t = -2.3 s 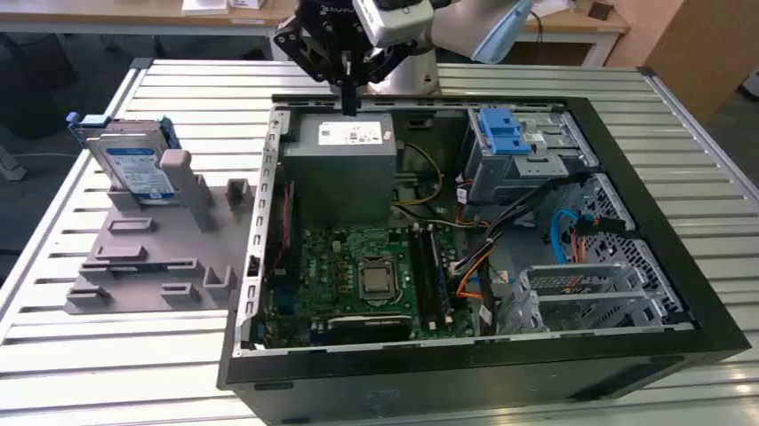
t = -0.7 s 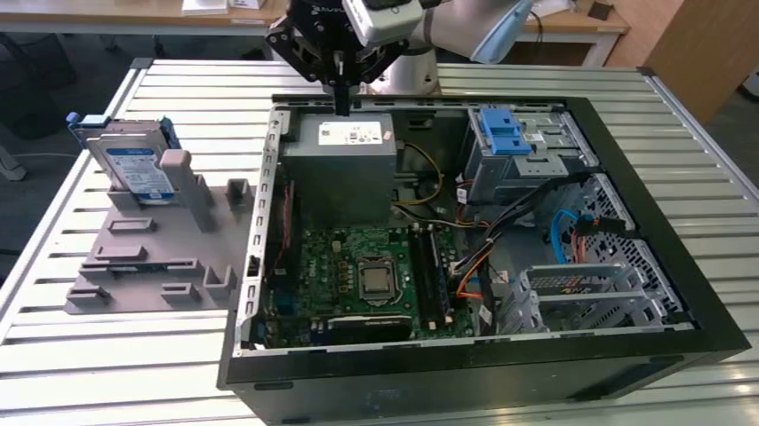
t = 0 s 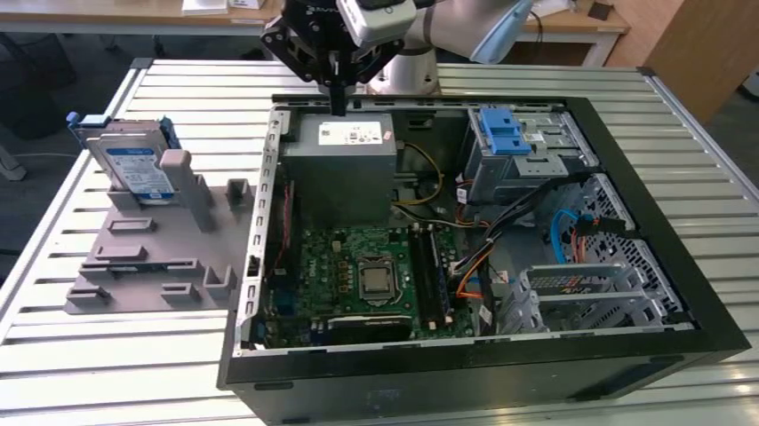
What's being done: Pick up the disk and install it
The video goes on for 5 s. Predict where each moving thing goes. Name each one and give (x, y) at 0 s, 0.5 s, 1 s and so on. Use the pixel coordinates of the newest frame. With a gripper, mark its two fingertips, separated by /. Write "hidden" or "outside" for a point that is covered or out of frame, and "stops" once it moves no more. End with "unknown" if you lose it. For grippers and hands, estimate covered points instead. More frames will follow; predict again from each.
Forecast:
gripper: (341, 114)/(341, 114) (339, 114)/(338, 114) (335, 114)/(334, 114) (330, 114)/(329, 114) (325, 114)/(325, 114) (321, 114)/(321, 114) (318, 114)/(318, 114) (315, 115)/(315, 115) (312, 115)/(312, 115) (309, 115)/(308, 115) (306, 115)/(305, 115)

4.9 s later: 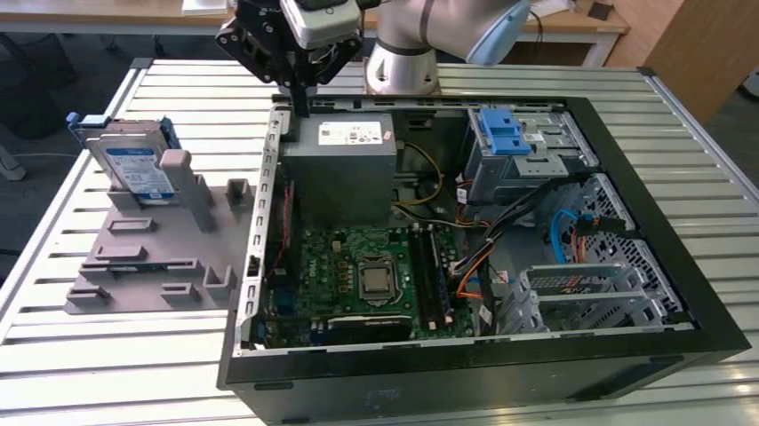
gripper: (306, 115)/(306, 115) (303, 115)/(302, 115) (300, 115)/(299, 115) (297, 116)/(296, 116) (294, 116)/(293, 116) (291, 116)/(290, 116) (288, 116)/(288, 116) (285, 116)/(285, 116) (283, 116)/(282, 116) (280, 117)/(279, 117) (277, 117)/(276, 117)

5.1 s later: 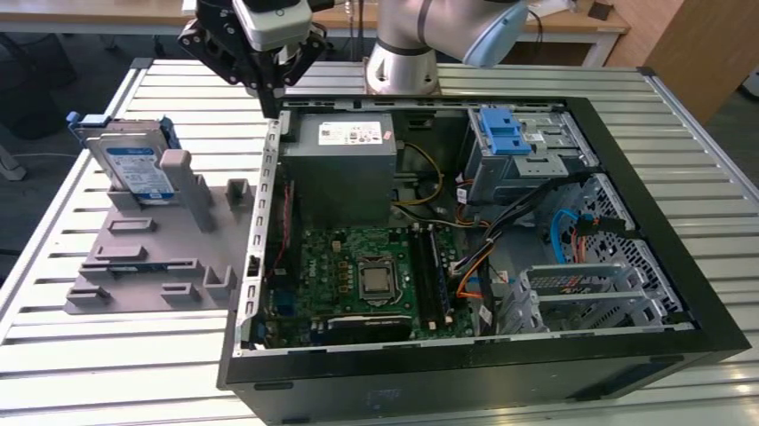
gripper: (276, 117)/(275, 117) (273, 117)/(272, 117) (269, 117)/(269, 117) (266, 117)/(265, 117) (263, 117)/(262, 117) (259, 117)/(259, 117) (255, 118)/(255, 118) (250, 118)/(250, 118) (245, 118)/(244, 118) (238, 118)/(238, 118) (231, 119)/(230, 119)

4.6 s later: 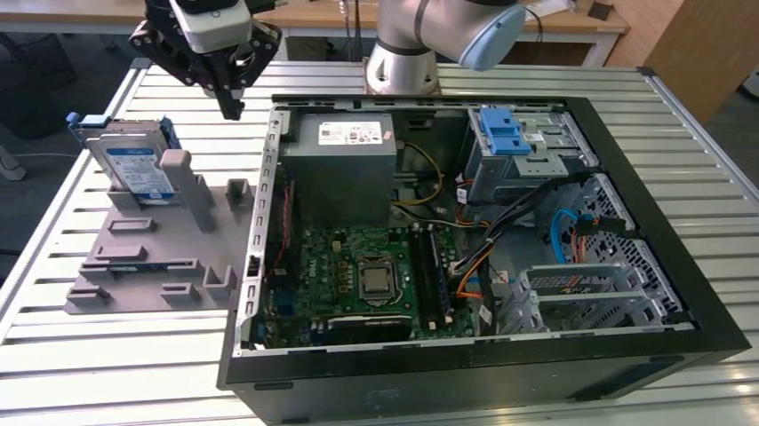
gripper: (237, 118)/(236, 118) (229, 119)/(229, 119) (222, 119)/(222, 119) (215, 119)/(214, 119) (204, 117)/(203, 117) (193, 114)/(192, 114) (181, 113)/(181, 113) (171, 113)/(171, 113) (162, 113)/(161, 113) (152, 112)/(152, 112) (140, 112)/(139, 112)

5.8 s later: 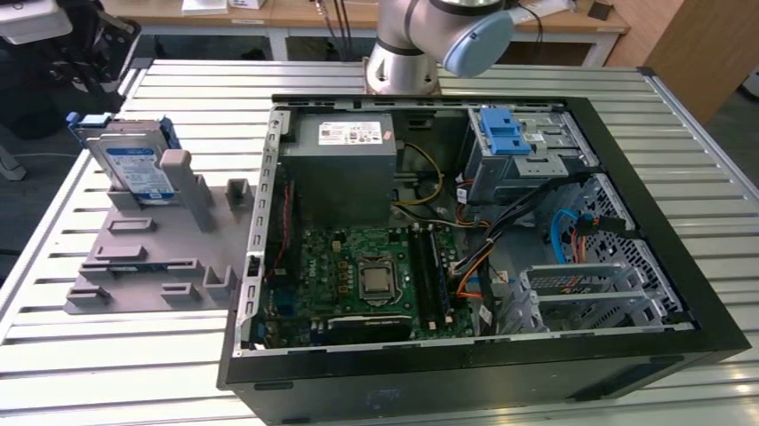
gripper: (119, 112)/(119, 112) (109, 112)/(109, 112) (101, 112)/(100, 112) (93, 109)/(92, 109) (85, 107)/(85, 107) stops

